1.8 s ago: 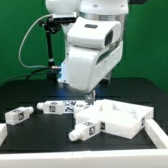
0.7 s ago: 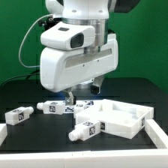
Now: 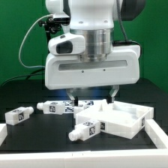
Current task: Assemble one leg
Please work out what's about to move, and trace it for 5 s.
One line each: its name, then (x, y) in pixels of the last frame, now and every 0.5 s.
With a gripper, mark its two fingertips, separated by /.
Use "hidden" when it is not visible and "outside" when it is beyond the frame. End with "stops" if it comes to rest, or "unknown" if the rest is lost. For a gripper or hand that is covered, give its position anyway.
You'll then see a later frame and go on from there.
white table leg with tags: (85, 130) (85, 130) (87, 131) (89, 132) (70, 131) (46, 133) (46, 134) (48, 134) stops
gripper: (77, 105)/(105, 103) (80, 106)/(108, 106) (81, 127)/(105, 131) (83, 133)/(105, 136) (72, 134)/(83, 135) (35, 134)/(46, 134) (33, 134)/(54, 135) (61, 109)/(88, 109) (66, 107)/(91, 108) (91, 102)/(114, 103) (90, 102)/(111, 105)

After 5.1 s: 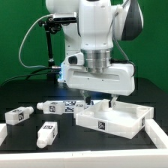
white square tabletop: (115, 118) (117, 119) (117, 119) (112, 123) (112, 125) (114, 130) (116, 135) (120, 136) (120, 137) (121, 137) (122, 137)
gripper: (90, 104)/(110, 107) (91, 111)/(111, 115) (91, 112)/(102, 115) (86, 117)/(87, 117) (82, 121)/(84, 121) (81, 127)/(83, 127) (79, 136)/(81, 136) (80, 138)/(83, 138) (81, 139)/(83, 139) (82, 140)/(85, 140) (77, 129)/(91, 129)

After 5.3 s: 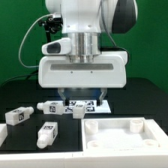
white table leg with tags: (79, 109) (79, 109) (79, 109) (79, 109) (79, 109) (79, 109) (79, 109) (79, 109) (79, 109) (87, 103) (94, 96)
gripper: (69, 106)/(95, 106) (68, 102)/(94, 102) (75, 94)/(99, 93) (67, 98)/(90, 98) (67, 99)/(91, 100) (64, 103)/(87, 105) (64, 101)/(86, 101) (66, 104)/(88, 105) (70, 107)/(87, 108) (79, 103)/(88, 103) (90, 89)/(101, 88)

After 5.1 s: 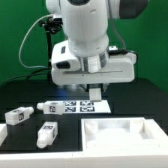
white table leg with tags: (95, 95) (119, 84) (138, 82) (137, 91) (139, 106) (147, 113) (152, 117) (154, 120) (150, 122) (150, 124) (149, 127)
gripper: (90, 91)/(101, 91) (112, 77)/(125, 76) (129, 73)/(142, 72) (130, 85)/(144, 84) (125, 92)/(140, 92) (137, 104)/(151, 103) (146, 109)/(160, 108) (147, 110)/(161, 109) (140, 112)/(153, 111) (141, 118)/(155, 117) (139, 119)/(157, 118)

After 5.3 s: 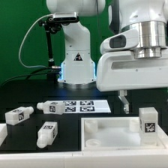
gripper: (133, 113)/(165, 111) (131, 117)/(164, 115) (142, 117)/(157, 117) (144, 115)/(157, 118) (146, 116)/(153, 120) (137, 115)/(166, 120) (131, 117)/(165, 118) (136, 118)/(156, 118) (140, 118)/(153, 120) (146, 117)/(151, 122) (138, 117)/(164, 124)

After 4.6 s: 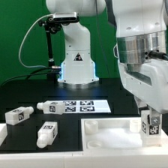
gripper: (146, 117)/(152, 122) (140, 116)/outside (134, 123)/(166, 123) (137, 123)/(160, 124) (142, 122)/(155, 125) (150, 122)/(155, 127) (147, 120)/(160, 130) (140, 121)/(166, 128) (138, 124)/outside (146, 124)/(161, 126) (149, 123)/(160, 128)

